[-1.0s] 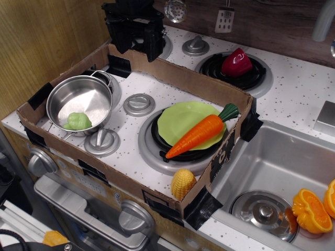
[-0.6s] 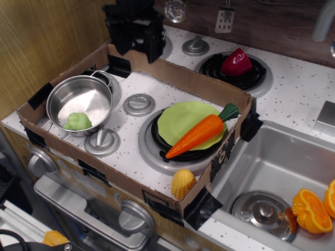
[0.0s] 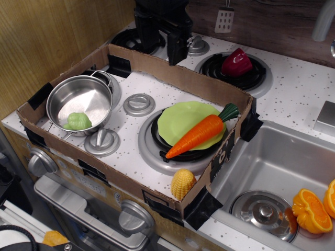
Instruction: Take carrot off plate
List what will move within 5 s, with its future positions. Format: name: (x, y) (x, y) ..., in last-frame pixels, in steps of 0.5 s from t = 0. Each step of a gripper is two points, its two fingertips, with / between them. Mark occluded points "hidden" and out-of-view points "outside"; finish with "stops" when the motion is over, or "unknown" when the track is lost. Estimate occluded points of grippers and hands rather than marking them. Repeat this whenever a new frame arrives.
orange toy carrot: (202, 132) (202, 132) (202, 132) (202, 132) (202, 133) (202, 127) (203, 86) (165, 48) (138, 46) (123, 68) (132, 74)
black robot gripper: (149, 48)/(174, 63) (170, 67)/(194, 88) (178, 86)/(203, 110) (185, 105)/(211, 131) (191, 121)/(215, 145) (194, 122)/(213, 140) (195, 84)/(213, 100) (169, 47)/(171, 61) (141, 46)/(138, 58) (128, 68)/(120, 79) (136, 70)/(126, 84)

